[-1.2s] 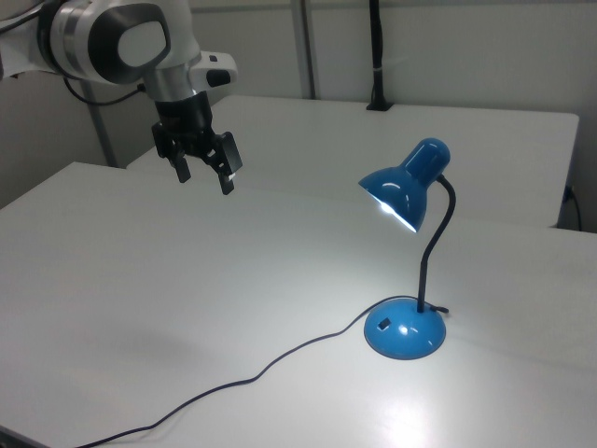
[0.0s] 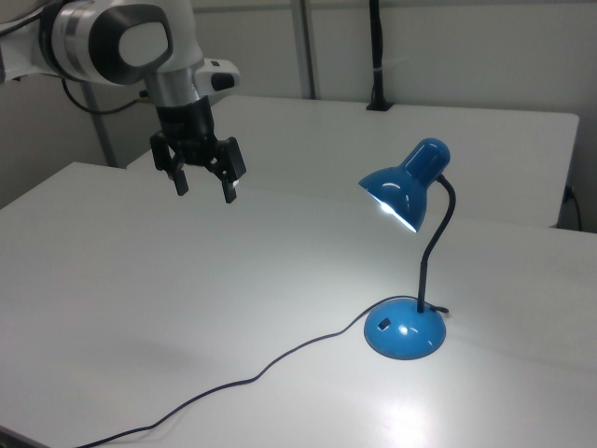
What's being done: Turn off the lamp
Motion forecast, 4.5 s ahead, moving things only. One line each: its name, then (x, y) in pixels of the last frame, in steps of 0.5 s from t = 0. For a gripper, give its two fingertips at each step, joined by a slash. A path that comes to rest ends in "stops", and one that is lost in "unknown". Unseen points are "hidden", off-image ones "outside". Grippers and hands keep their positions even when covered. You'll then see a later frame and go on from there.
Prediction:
gripper: (230, 201)/(186, 194) (267, 251)/(219, 250) (325, 302)/(309, 299) (355, 311)/(354, 311) (368, 313)/(368, 313) (379, 319)/(378, 319) (381, 326)/(380, 326) (357, 334)/(356, 333) (274, 267)/(244, 262) (230, 208)/(190, 197)

